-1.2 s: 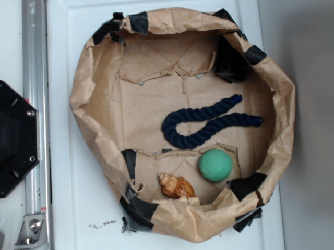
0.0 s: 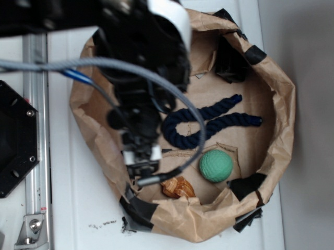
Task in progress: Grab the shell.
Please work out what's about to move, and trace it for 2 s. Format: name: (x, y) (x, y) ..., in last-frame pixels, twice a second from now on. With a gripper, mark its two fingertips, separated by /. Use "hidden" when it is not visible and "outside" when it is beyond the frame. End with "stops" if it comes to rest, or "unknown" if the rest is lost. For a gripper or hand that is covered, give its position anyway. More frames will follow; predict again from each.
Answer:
orange-brown spiral shell: (180, 189) (180, 189) (180, 189) (178, 184) (172, 177)
green dimpled ball: (216, 165) (216, 165) (216, 165) (213, 168) (210, 171)
robot's right gripper: (152, 92)/(165, 143) (178, 126)/(187, 172) (175, 147)/(181, 193) (173, 160)/(175, 195) (165, 153)/(166, 183)

